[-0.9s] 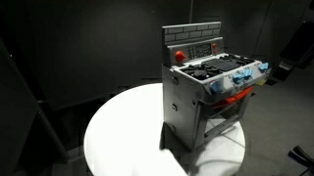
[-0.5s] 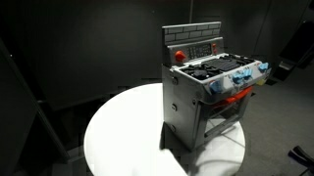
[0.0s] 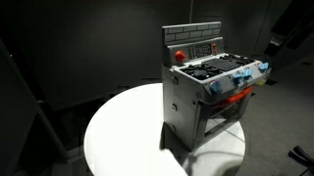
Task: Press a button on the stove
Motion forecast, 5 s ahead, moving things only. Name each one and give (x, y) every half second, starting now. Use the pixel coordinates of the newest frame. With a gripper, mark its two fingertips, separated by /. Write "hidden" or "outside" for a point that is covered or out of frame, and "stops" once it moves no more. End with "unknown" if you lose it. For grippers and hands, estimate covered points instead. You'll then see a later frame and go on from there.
black robot gripper: (268, 55)/(290, 48) (249, 27)/(272, 26) (238, 27)/(261, 26) (231, 32)/(253, 30) (227, 35)/(248, 34) (226, 38)/(247, 37) (224, 42)/(244, 41) (220, 45)/(240, 44) (215, 47)/(235, 45) (211, 49)/(233, 46) (221, 49)/(242, 47)

